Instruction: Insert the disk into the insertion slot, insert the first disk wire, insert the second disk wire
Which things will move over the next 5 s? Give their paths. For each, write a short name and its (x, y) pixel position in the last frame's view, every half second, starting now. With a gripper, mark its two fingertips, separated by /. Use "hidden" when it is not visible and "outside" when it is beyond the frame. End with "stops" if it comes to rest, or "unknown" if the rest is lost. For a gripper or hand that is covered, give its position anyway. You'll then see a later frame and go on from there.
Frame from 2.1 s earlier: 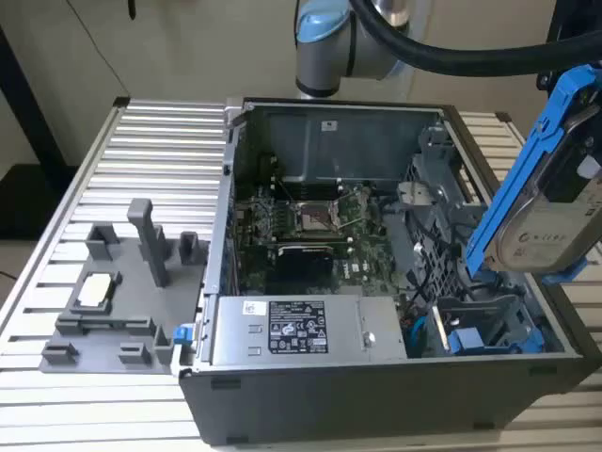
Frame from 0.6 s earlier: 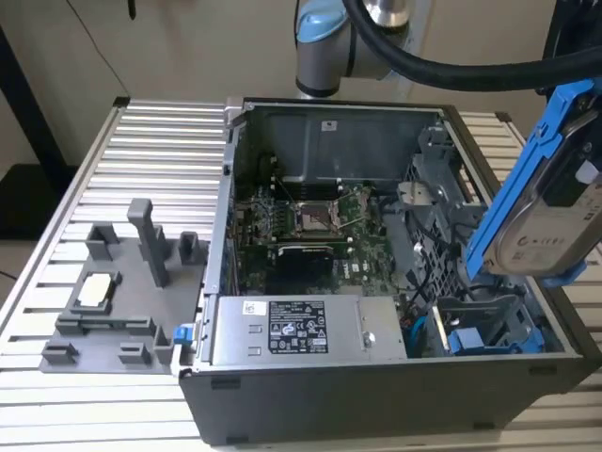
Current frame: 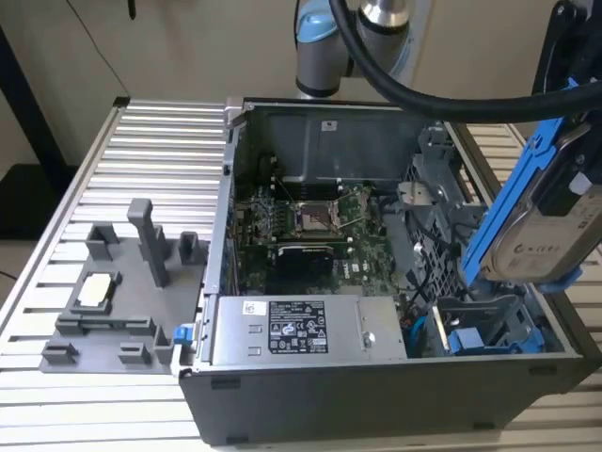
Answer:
hard disk in blue caddy: (547, 206) (543, 212) (538, 217) (535, 223) (531, 228) (527, 233) (525, 237) (522, 241) (519, 245) (518, 248) (516, 250)
gripper: (509, 195)/(519, 212) (505, 201)/(515, 218) (500, 207)/(510, 225) (497, 212)/(507, 230) (494, 216)/(504, 233) (492, 219)/(500, 236) (488, 223)/(497, 240) (485, 226)/(493, 243) (482, 228)/(491, 245) (480, 231)/(488, 247) (478, 233)/(486, 250)

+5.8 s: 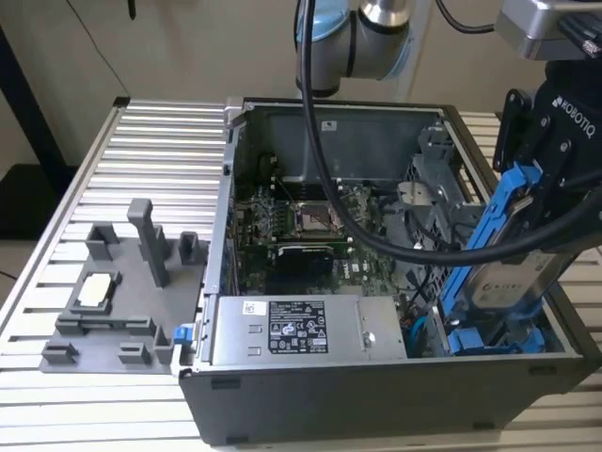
hard disk in blue caddy: (513, 254) (511, 257) (509, 259) (508, 261) (506, 264) (504, 267) (501, 271) (499, 275) (497, 279) (496, 280) (492, 287)
gripper: (475, 236)/(483, 253) (473, 237)/(480, 254) (473, 239)/(480, 255) (473, 241)/(481, 258) (471, 245)/(479, 261) (469, 248)/(476, 264) (465, 253)/(472, 269) (462, 257)/(469, 273) (460, 259)/(466, 275) stops

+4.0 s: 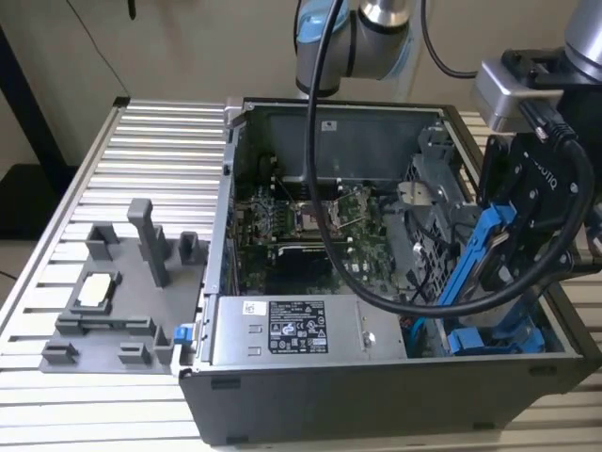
hard disk in blue caddy: (497, 279) (496, 280) (492, 287) (480, 317) (475, 329) stops
gripper: (460, 259)/(466, 275) (458, 261)/(465, 277) (458, 262)/(464, 278) (457, 259)/(465, 280) (459, 253)/(469, 279) (464, 245)/(475, 271) (469, 242)/(479, 267) (476, 235)/(486, 261) (486, 232)/(497, 259) (493, 230)/(505, 256) (488, 228)/(501, 254)

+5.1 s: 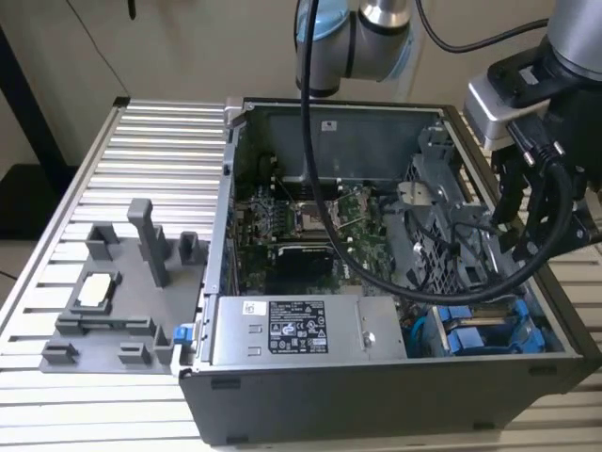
gripper: (487, 228)/(501, 254) (484, 229)/(500, 254) (487, 234)/(504, 258) (488, 240)/(501, 258) (488, 242)/(503, 259) (486, 242)/(501, 259) (485, 241)/(499, 259) (485, 241)/(500, 259) (488, 244)/(499, 258) (491, 249)/(496, 255) (491, 249)/(496, 255)

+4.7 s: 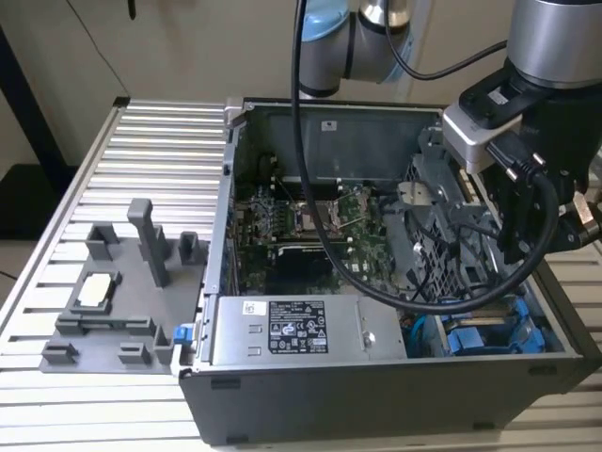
black disk wire: (478, 231) (478, 231) (478, 232) (479, 233) (478, 236) (477, 238) (475, 241) (474, 243) stops
gripper: (491, 249)/(496, 255) (491, 249)/(496, 255) (492, 252)/(497, 258) (492, 255)/(497, 260) (490, 257)/(494, 263) (487, 260)/(491, 266) (485, 262)/(489, 268) (483, 264)/(487, 270) (480, 269)/(484, 275) (478, 272)/(481, 278) (476, 272)/(479, 278)

